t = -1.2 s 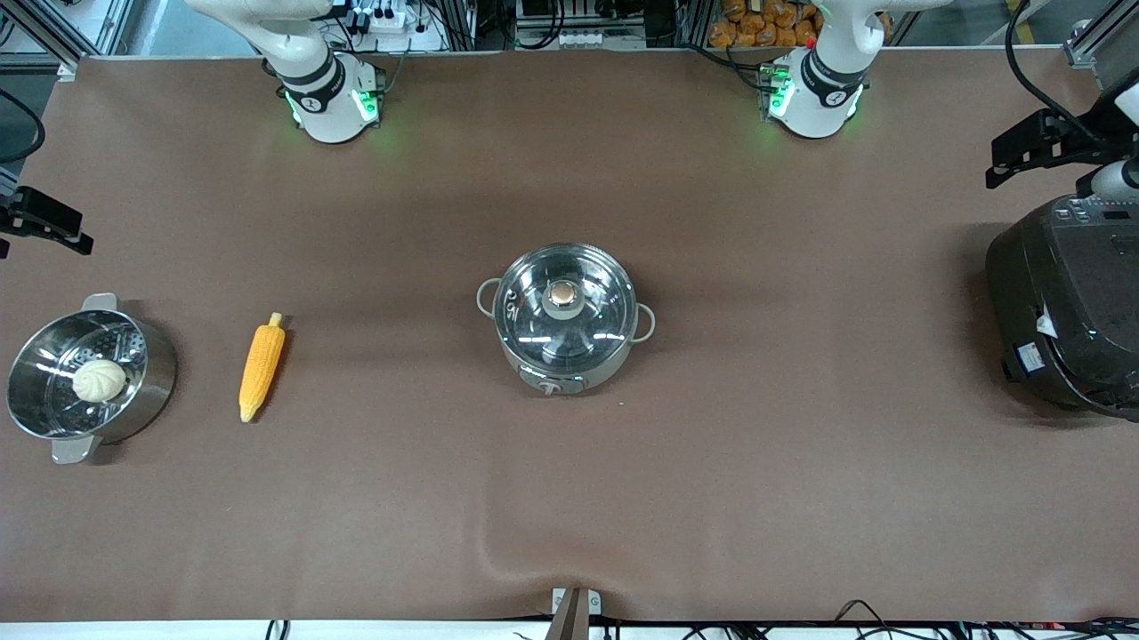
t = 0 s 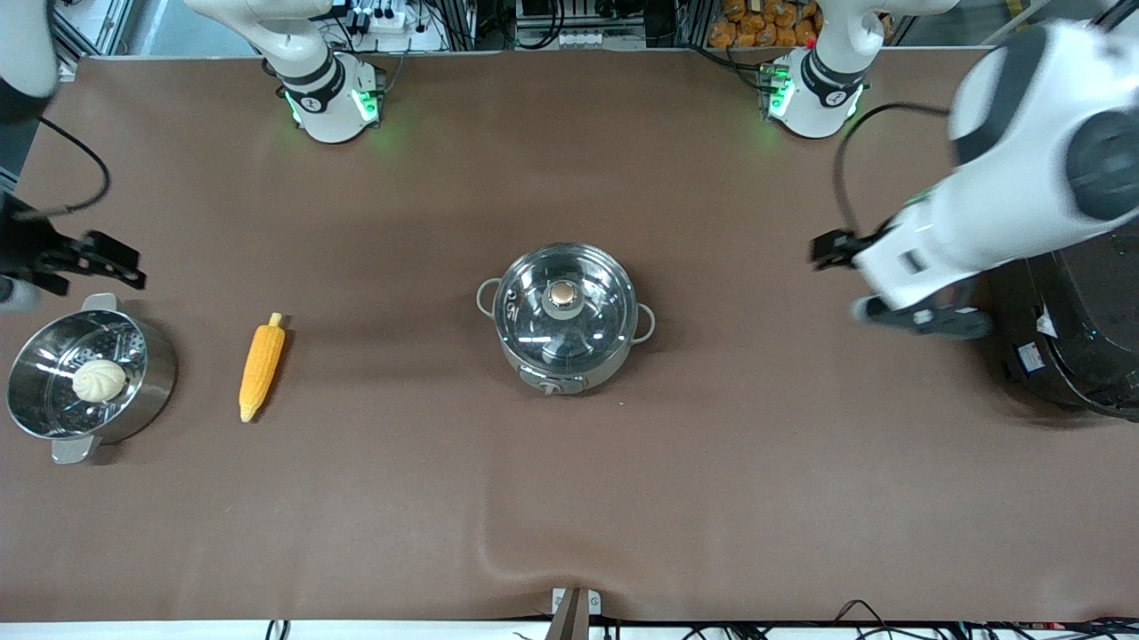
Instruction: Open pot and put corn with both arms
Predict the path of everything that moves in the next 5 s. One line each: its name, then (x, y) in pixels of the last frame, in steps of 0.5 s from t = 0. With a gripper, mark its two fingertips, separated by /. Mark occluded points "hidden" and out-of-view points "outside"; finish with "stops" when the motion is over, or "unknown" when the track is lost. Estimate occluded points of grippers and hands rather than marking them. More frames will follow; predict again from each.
yellow corn cob: (262, 368) (262, 368) (257, 368) (257, 370) (249, 375) (257, 377) (313, 367) (413, 343) (533, 325) (568, 317) (568, 315)
glass pot lid with knob: (564, 306) (564, 306) (564, 306) (564, 306) (564, 306) (612, 331) (728, 382) (812, 401) (795, 386) (786, 382) (783, 382)
robot's left gripper: (821, 265)/(888, 275) (639, 318)/(699, 319) (553, 314)/(608, 311) (531, 298)/(584, 296) (546, 303)/(574, 301) (560, 303)/(590, 299) (735, 390)/(762, 373) (827, 418)/(847, 398) (795, 394)/(813, 377) (788, 387)/(808, 369) (800, 386)/(839, 356)
robot's right gripper: (69, 288)/(140, 282) (172, 335)/(230, 328) (225, 362)/(272, 359) (241, 363)/(273, 365) (247, 368)/(265, 367) (249, 378)/(268, 375) (298, 371)/(318, 368) (435, 322)/(456, 321) (563, 296)/(582, 298) (548, 310)/(582, 314) (445, 318)/(502, 326)

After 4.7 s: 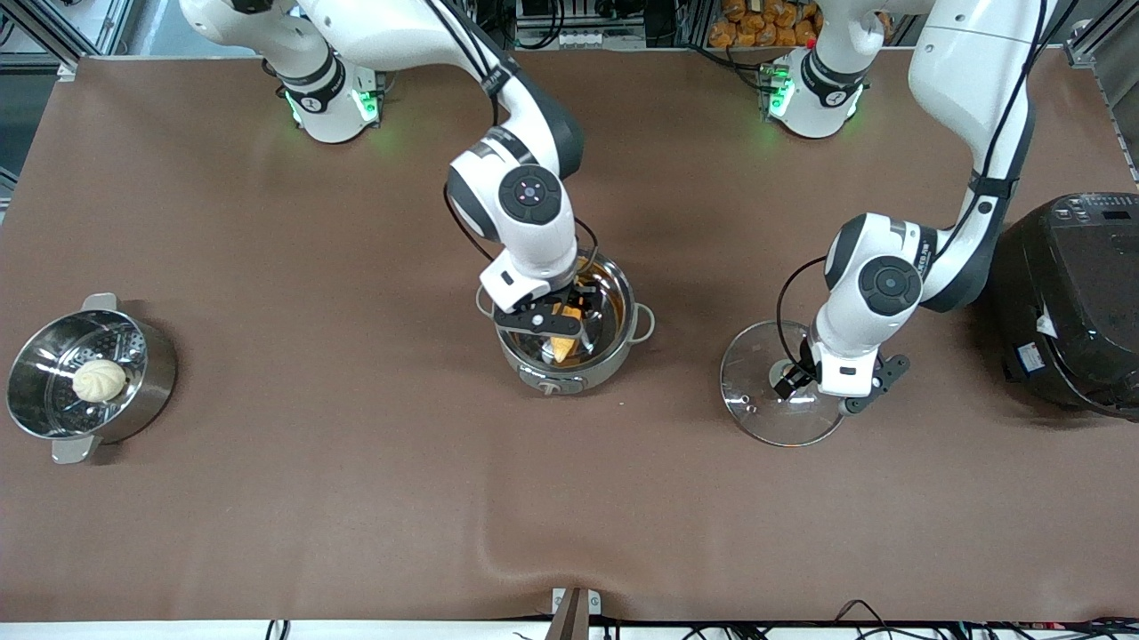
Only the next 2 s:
robot's left gripper: (787, 392)/(816, 366) (831, 373)/(876, 344) (883, 307)/(943, 284) (948, 219)/(1028, 218) (969, 188)/(1052, 196)
robot's right gripper: (533, 306)/(582, 312) (338, 331)/(396, 344) (133, 298)/(199, 304) (43, 237)/(118, 234) (49, 237)/(124, 233)

